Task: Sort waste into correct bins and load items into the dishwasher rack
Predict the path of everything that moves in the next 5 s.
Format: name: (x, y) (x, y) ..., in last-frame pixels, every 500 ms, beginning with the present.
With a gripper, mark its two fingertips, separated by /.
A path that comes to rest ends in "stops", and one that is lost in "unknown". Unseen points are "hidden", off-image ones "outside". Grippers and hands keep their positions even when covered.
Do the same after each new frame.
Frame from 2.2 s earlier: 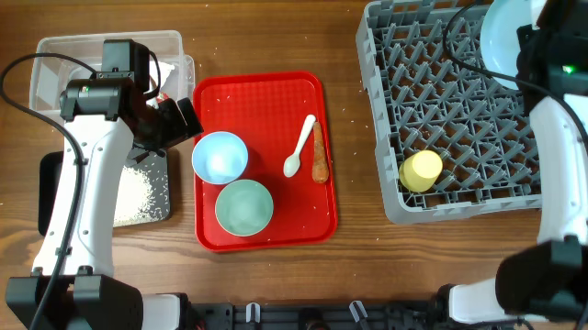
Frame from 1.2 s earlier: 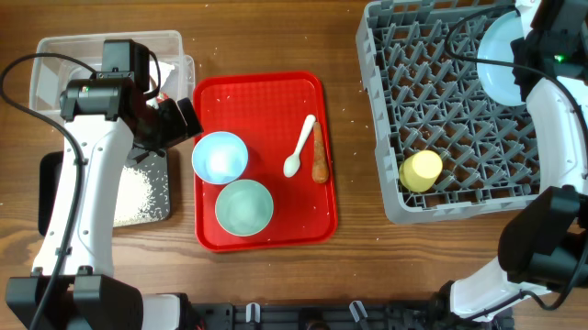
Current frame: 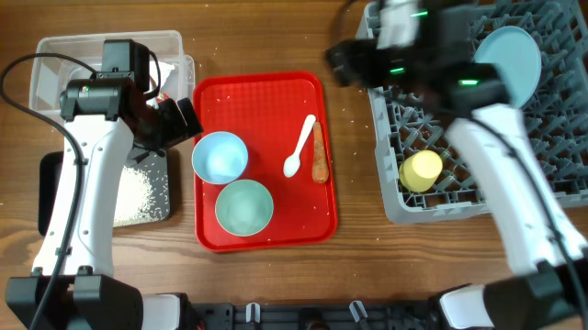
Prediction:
light blue bowl: (220, 158) (220, 158) (227, 151) (265, 117) (303, 83) (348, 54) (422, 43) (433, 48) (422, 45) (404, 67) (397, 78)
robot's left gripper: (150, 150)/(196, 129) (118, 166)/(159, 135) (113, 168)/(150, 135) stops
robot's right gripper: (319, 59)/(356, 57) (256, 129)/(273, 128) (244, 145)/(258, 145) (245, 154)/(250, 154) (268, 136)/(269, 136) (413, 49)/(414, 49) (462, 29)/(462, 29) (448, 38)/(449, 38) (429, 45)/(436, 39) (375, 61)/(390, 43) (345, 63)/(375, 44)

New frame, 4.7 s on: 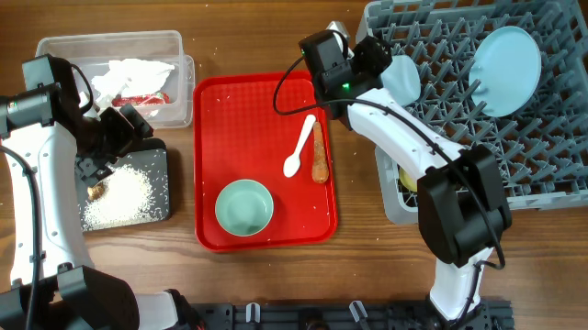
pale green bowl: (244, 207) (244, 207) (244, 207) (244, 204) (244, 196) (244, 191) hidden hidden (469, 87) (466, 90) (463, 93)
robot's right gripper: (369, 62)/(387, 44) (300, 96)/(336, 78) (270, 159)/(298, 156) (259, 197)/(275, 196) (267, 197)/(267, 197) (308, 151)/(308, 151) (480, 94)/(481, 94) (493, 87)/(494, 87) (490, 72)/(490, 71) (484, 78)/(485, 77) (478, 77)/(478, 76)

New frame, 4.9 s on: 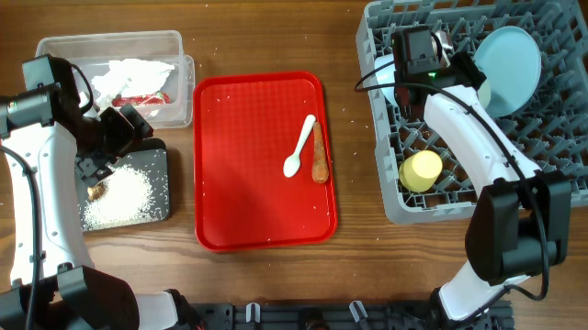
pale green bowl: (463, 93) (461, 96) (459, 100) hidden (455, 100) (455, 100) (455, 100) (467, 89) (485, 75) (492, 48) (483, 40)
robot's right gripper: (481, 77)/(481, 77) (427, 89)/(450, 63) (415, 93)/(445, 68) (384, 96)/(429, 87) (479, 90)/(502, 112) (455, 125)/(469, 138) (451, 124)/(464, 134) (464, 121)/(464, 122) (507, 103)/(507, 103) (531, 7)/(532, 7) (493, 31)/(494, 30)

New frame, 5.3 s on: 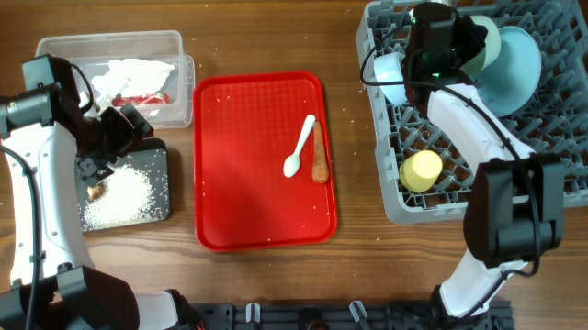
pale green bowl: (476, 45) (468, 54) (456, 66) (446, 74) stops
robot's right gripper: (483, 30)/(484, 30) (483, 27)/(484, 27) (452, 40)/(460, 32) (418, 37)/(442, 18) (296, 111)/(338, 91) (299, 140)/(335, 139) (279, 149)/(306, 152) (283, 165)/(307, 171) (280, 162)/(289, 165) (281, 162)/(283, 162) (330, 125)/(332, 124)

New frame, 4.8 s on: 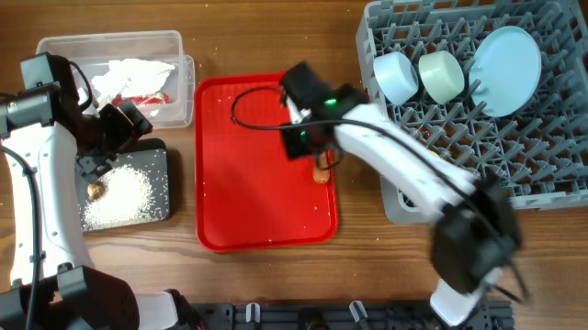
orange carrot: (320, 154) (320, 154) (320, 154) (320, 154) (320, 154) (320, 154) (320, 154) (320, 154) (302, 155) (294, 154) (181, 135)
robot's left gripper: (113, 164)/(150, 130) (113, 164)/(150, 130) (113, 164)/(150, 130) (113, 164)/(150, 130) (113, 161)/(149, 128) (173, 133)/(209, 110) (283, 146)/(323, 139) (284, 154)/(323, 155) (281, 166)/(316, 171) (288, 170)/(297, 171) (210, 134)/(221, 131)
robot's right gripper: (294, 147)/(296, 147) (424, 120)/(426, 119) (446, 151)/(470, 154) (413, 116)/(433, 119) (370, 121)/(401, 123) (456, 105)/(503, 129) (459, 112)/(505, 136) (458, 115)/(505, 138) stops

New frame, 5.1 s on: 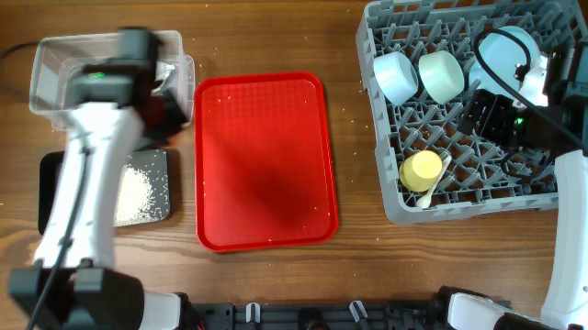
orange carrot: (153, 130) (86, 182) (105, 203) (113, 212) stops
robot's left gripper: (168, 134)/(179, 128) (100, 193)/(105, 182) (121, 223)/(132, 190) (83, 195)/(103, 147) (83, 195)/(103, 147) (84, 195)/(103, 147) (84, 195)/(103, 147) (89, 186)/(111, 139) (146, 147)/(192, 139) (160, 178)/(203, 175) (159, 178)/(203, 175)
robot's right gripper: (458, 117)/(506, 138) (458, 117)/(506, 138) (458, 118)/(506, 139) (492, 114)/(557, 127) (503, 136)/(569, 150) (405, 168)/(451, 160) (403, 173)/(448, 165) stops

